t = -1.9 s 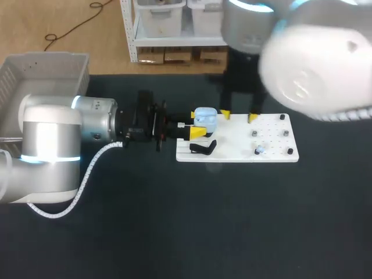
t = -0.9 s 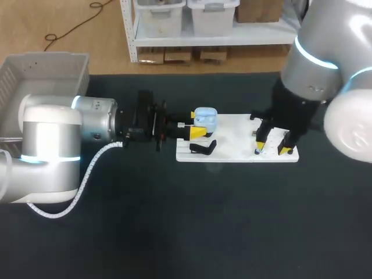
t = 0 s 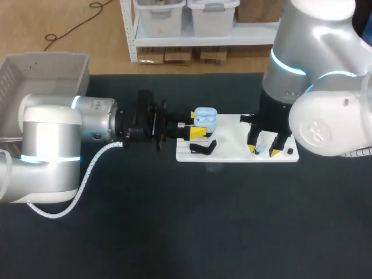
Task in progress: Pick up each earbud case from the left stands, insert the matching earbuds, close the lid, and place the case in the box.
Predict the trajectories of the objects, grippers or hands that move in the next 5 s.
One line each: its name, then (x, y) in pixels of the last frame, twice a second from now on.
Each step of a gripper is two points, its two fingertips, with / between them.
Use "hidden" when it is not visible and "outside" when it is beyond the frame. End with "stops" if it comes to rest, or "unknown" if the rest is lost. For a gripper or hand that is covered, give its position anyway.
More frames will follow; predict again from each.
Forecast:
light blue earbud: (260, 149) (260, 149) (260, 149) (260, 149) (260, 149) (261, 149) (262, 146) (256, 131) (249, 115) (234, 108) (214, 108)
robot's right gripper: (254, 152)/(270, 154) (255, 152)/(267, 154) (256, 150)/(266, 152) (257, 150)/(266, 152) (258, 150)/(267, 152) (259, 151)/(265, 152) (261, 147)/(267, 149) (262, 135)/(269, 136) (254, 114)/(261, 114) (226, 109)/(233, 107) (209, 108)/(216, 106)

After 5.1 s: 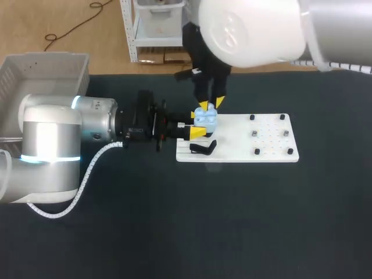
light blue earbud: (210, 108) (205, 113) (202, 113) (203, 113) (204, 113) (204, 110) (203, 109) (204, 112) (204, 114) (204, 116) (203, 118)
robot's right gripper: (207, 109)/(214, 107) (203, 114)/(209, 112) (200, 114)/(206, 112) (200, 116)/(207, 113) (202, 115)/(208, 113) (201, 112)/(208, 110) (202, 110)/(209, 107) (204, 111)/(211, 109) (201, 113)/(208, 111) stops

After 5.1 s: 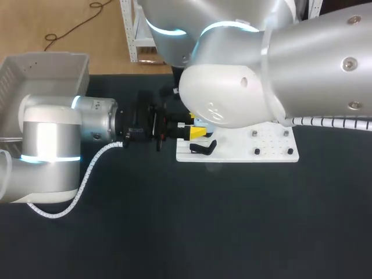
robot's right gripper: (200, 115)/(207, 113) (199, 115)/(206, 113) (199, 116)/(206, 114) (197, 116)/(206, 114) (186, 108)/(217, 104) (213, 89)/(252, 93) (214, 96)/(251, 102) (212, 105)/(249, 110) (212, 112)/(249, 118) (210, 102)/(247, 108) (240, 95)/(275, 99)

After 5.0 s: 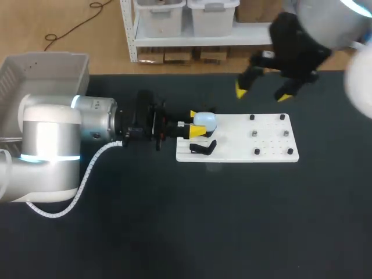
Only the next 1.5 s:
light blue earbud case: (205, 122) (182, 98) (133, 84) (95, 85)
robot's left gripper: (205, 121)/(205, 128) (189, 94)/(190, 102) (133, 86)/(136, 92) (64, 85)/(69, 90)
robot's right gripper: (240, 95)/(275, 99) (260, 104)/(291, 110) stops

